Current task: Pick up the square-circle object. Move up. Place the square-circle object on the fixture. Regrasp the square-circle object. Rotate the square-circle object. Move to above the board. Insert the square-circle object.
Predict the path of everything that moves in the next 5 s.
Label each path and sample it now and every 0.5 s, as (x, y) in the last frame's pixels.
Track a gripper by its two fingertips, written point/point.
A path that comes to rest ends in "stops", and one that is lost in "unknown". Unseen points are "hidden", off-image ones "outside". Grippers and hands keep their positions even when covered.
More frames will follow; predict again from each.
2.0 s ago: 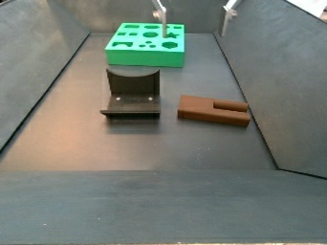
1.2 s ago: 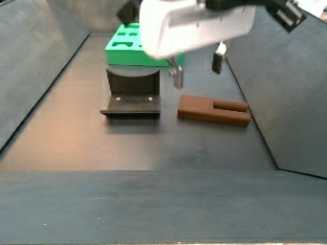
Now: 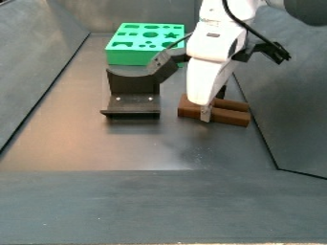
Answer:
brown square-circle peg: (214, 110) (215, 110) (216, 108) (216, 110) (217, 100) (220, 82) (225, 60) (228, 36) (210, 20) (188, 13) (169, 14)
gripper: (206, 118)/(218, 99) (209, 116)/(217, 105) (211, 113)/(217, 105) (211, 115)/(217, 106) (213, 104)/(218, 96) (215, 87)/(221, 79) (220, 67)/(226, 59) (225, 40)/(232, 34) (199, 25)/(212, 21) (175, 18)/(192, 17) (157, 15)/(175, 16)

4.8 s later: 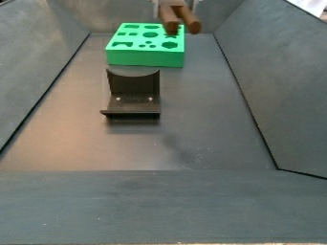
brown square-circle peg: (177, 11) (158, 18) (146, 21) (133, 23) (134, 49) (134, 69) (133, 77) stops
gripper: (163, 16)/(181, 16) (147, 21)/(166, 22) (133, 23)/(153, 24) (121, 21)/(140, 23) (123, 45)/(142, 45) (124, 75)/(141, 74) (124, 80)/(140, 79) (112, 73)/(148, 73) (107, 47)/(147, 47) (114, 37)/(156, 36) (137, 36)/(179, 35)

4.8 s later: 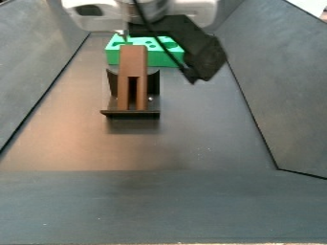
gripper: (127, 37)/(168, 35) (152, 37)/(193, 36) (166, 47)/(200, 51) (170, 48)/(199, 55) (173, 50)/(195, 57) (176, 52)/(188, 57) (179, 54)/(184, 55) (169, 54)/(170, 55) (157, 54)/(155, 55) (146, 54)/(142, 55) (138, 54)/(132, 55)

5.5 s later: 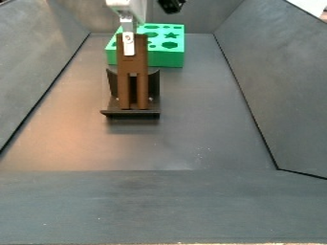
brown square-circle peg: (132, 71) (158, 55) (184, 39) (209, 23) (208, 25) (209, 25) (210, 25) (210, 25) (210, 26) (209, 38) (205, 62)
gripper: (133, 54)/(131, 54) (154, 34)/(153, 32) (191, 6)/outside outside outside/(207, 1) outside/(206, 2) outside/(204, 2) (222, 0)/(203, 1) (223, 1)/(202, 1) (221, 19)/(201, 19) (215, 48)/(197, 49)

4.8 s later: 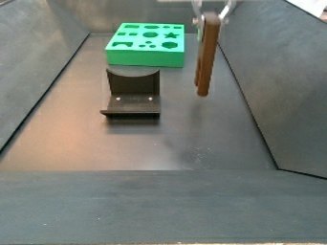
brown square-circle peg: (206, 54) (204, 71) stops
gripper: (217, 38)/(198, 38) (213, 58)/(195, 58) (213, 58)/(195, 58) (223, 57)/(184, 58) (229, 32)/(186, 30) (231, 22)/(189, 24) (226, 20)/(194, 27) (220, 18)/(200, 29) (214, 17)/(208, 31) (206, 16)/(216, 32) (200, 17)/(224, 32)

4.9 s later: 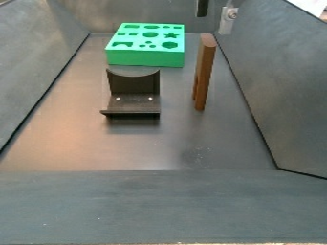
brown square-circle peg: (204, 71) (204, 71) (204, 71) (204, 71) (204, 71) (205, 71) (208, 63) (216, 42) (221, 20) (218, 4) (202, 1)
gripper: (201, 16)/(222, 32) (195, 17)/(228, 31) (191, 19)/(232, 29) (189, 21)/(234, 26) (190, 27)/(233, 28) (187, 54)/(227, 54) (198, 58)/(216, 58) (207, 30)/(227, 30) outside outside outside

